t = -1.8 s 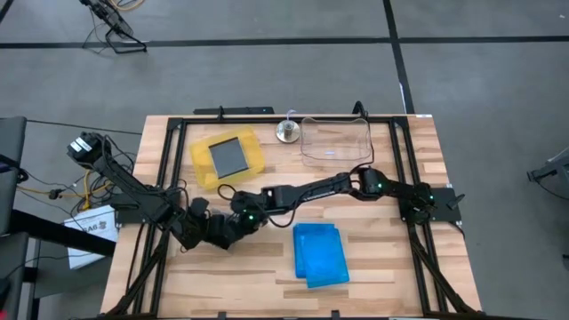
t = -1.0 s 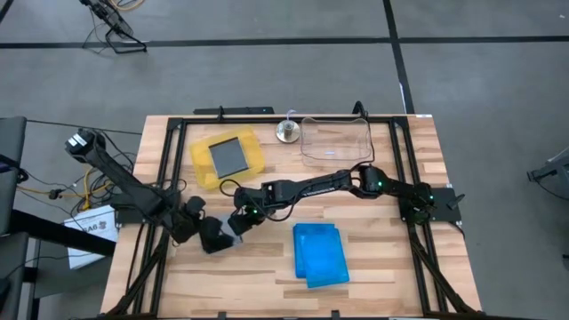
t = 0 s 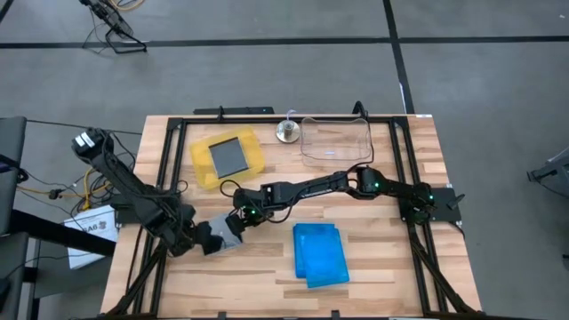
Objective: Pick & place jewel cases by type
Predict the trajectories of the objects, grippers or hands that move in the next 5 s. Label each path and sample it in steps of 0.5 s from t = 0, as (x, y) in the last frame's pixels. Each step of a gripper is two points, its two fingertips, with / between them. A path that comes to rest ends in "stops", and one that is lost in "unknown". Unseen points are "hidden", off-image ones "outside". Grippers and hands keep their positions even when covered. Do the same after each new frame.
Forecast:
robot's left gripper: (193, 237)/(203, 239) (200, 236)/(209, 237) (204, 235)/(213, 236) (207, 234)/(216, 234) (205, 234)/(214, 236) (200, 234)/(209, 237) (201, 234)/(206, 236) (197, 231)/(200, 232) (194, 235)/(194, 235) (199, 233)/(199, 233) (203, 232)/(203, 232)

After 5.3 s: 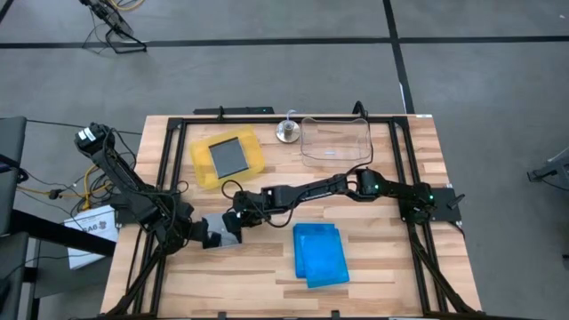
black jewel case with clear lid: (221, 230) (223, 229) (238, 222) (270, 211) stops
robot's left gripper: (203, 232)/(203, 232) (203, 232)/(203, 232) (204, 230)/(204, 230) (204, 230)/(204, 230) (206, 230)/(206, 230) (215, 230)/(215, 230) stops
robot's right gripper: (229, 232)/(240, 229) (227, 233)/(239, 231) (201, 230)/(210, 229) (206, 232)/(216, 230) (210, 236)/(219, 233) (255, 236)/(262, 224) (281, 233)/(282, 217) (292, 234)/(292, 219) (295, 227)/(295, 224) (275, 227)/(275, 227) (279, 228)/(279, 224)

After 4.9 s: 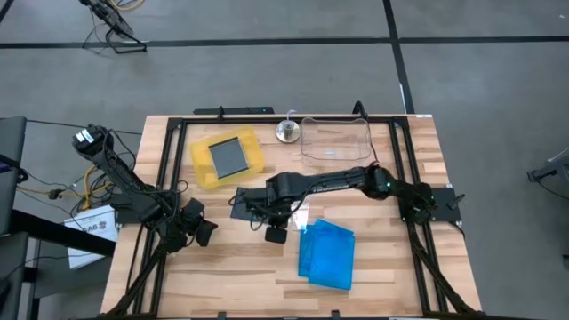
black jewel case with clear lid: (269, 209) (269, 209) (269, 211) (267, 209) (263, 197) (255, 183) (244, 173) (256, 158) (289, 142) (298, 130) (296, 121)
robot's left gripper: (218, 227)/(218, 227) (217, 224)/(217, 224) (217, 220)/(217, 220) (217, 217)/(217, 217) (217, 216)/(217, 216) (217, 218)/(217, 218) (227, 219)/(227, 219) (230, 218)/(230, 218) (237, 185)/(237, 185) (245, 154)/(241, 156) (271, 145)/(262, 143)
robot's right gripper: (278, 225)/(279, 223) (283, 239)/(285, 224) (288, 232)/(288, 222) (285, 222)/(285, 222) (280, 218)/(280, 218) (277, 199)/(277, 199) (253, 196)/(253, 196) (274, 166)/(274, 166) (305, 164)/(305, 164) (310, 162)/(310, 162) (306, 151)/(306, 151)

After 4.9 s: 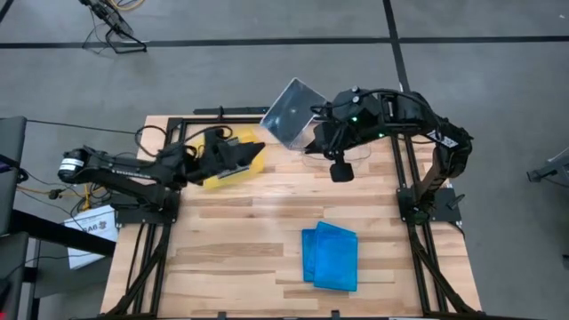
black jewel case with clear lid: (297, 121) (294, 123) (291, 126) (289, 128) (284, 143) (262, 142) (250, 144) (242, 149) (247, 154) (255, 154) (256, 153)
robot's left gripper: (265, 144)/(255, 143) (275, 131)/(268, 128) (279, 134)/(277, 129) (279, 138)/(279, 136) (279, 147)/(279, 147) (259, 138)/(259, 138) (219, 144)/(220, 145) (225, 145)/(225, 146) (235, 156)/(235, 157) (243, 157)/(243, 158) (243, 157)/(243, 158)
robot's right gripper: (306, 152)/(306, 152) (306, 152)/(306, 152) (305, 156)/(305, 156) (300, 156)/(300, 155) (317, 160)/(315, 143) (336, 164)/(339, 137) (343, 161)/(346, 136) (319, 169)/(322, 147) (288, 165)/(290, 147) (282, 154)/(283, 136) (280, 154)/(280, 135)

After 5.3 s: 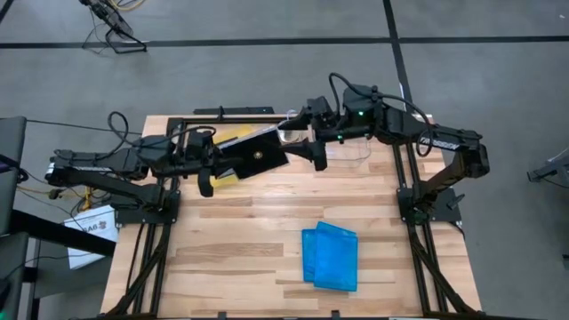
black jewel case with clear lid: (256, 152) (262, 157) (264, 155) (260, 148) (252, 139) (250, 136) (254, 137) (254, 136) (251, 137) (243, 143) (238, 143)
robot's left gripper: (243, 157)/(243, 158) (250, 163)/(250, 164) (251, 161)/(251, 162) (248, 154)/(248, 155) (238, 142)/(238, 143) (237, 144)/(237, 145) (242, 143)/(242, 145) (242, 140)/(242, 143) (241, 138)/(242, 142) (242, 136)/(244, 140) (239, 137)/(239, 137)
robot's right gripper: (278, 147)/(278, 128) (261, 144)/(262, 130) (263, 139)/(263, 138) (272, 136)/(271, 129) (288, 149)/(288, 132) (282, 146)/(281, 130) (282, 140)/(281, 138) (282, 142)/(281, 140) (282, 143)/(281, 141) (266, 155)/(266, 153) (262, 146)/(263, 143)

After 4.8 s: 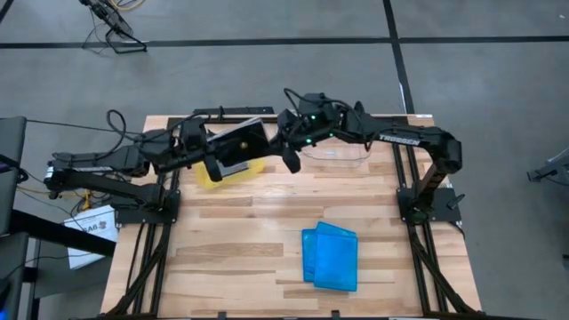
black jewel case with clear lid: (240, 142) (234, 143) (230, 148) (229, 150) (227, 153) stops
robot's left gripper: (242, 139)/(242, 140) (234, 138)/(234, 138) (232, 139)/(232, 139) (220, 144)/(220, 144) (224, 147)/(225, 148) (227, 147)/(229, 152) (236, 156)/(243, 165) (245, 157)/(253, 165) (253, 153)/(261, 160) (254, 163)/(263, 171) (261, 183)/(269, 190)
robot's right gripper: (261, 153)/(261, 151) (266, 139)/(268, 130) (274, 138)/(277, 125) (284, 132)/(289, 118) (287, 141)/(292, 126) (287, 147)/(291, 132) (291, 151)/(294, 136) (295, 154)/(298, 139) (302, 165)/(305, 150) (304, 172)/(306, 157) (313, 175)/(315, 160)

